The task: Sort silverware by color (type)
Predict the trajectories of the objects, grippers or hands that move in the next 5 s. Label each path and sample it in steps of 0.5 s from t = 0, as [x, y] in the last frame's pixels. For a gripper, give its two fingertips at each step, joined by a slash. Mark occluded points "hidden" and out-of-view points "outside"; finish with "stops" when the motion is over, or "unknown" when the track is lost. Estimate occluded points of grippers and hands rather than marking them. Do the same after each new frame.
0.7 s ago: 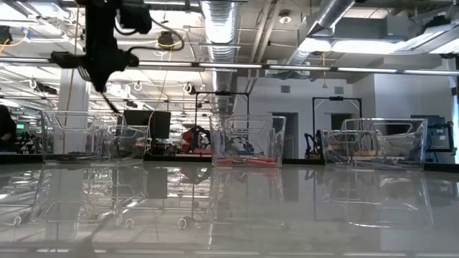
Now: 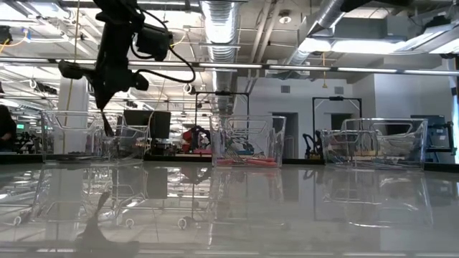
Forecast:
black plastic utensil: [106, 123] [97, 135] [88, 147] [80, 156] stops
robot's left gripper: [101, 104]/[101, 104] [106, 114]/[101, 114] [125, 103]/[111, 105] [202, 58]/[202, 50] outside outside [123, 15]/[123, 15] [114, 50]/[114, 50] [116, 65]/[116, 65] stops
robot's right gripper: outside/[341, 14] outside/[351, 6] outside/[359, 3] outside outside outside [341, 30]/[341, 31] [359, 55]/[359, 55] [362, 69]/[361, 70] [362, 71]/[360, 73] [362, 72]/[360, 74]

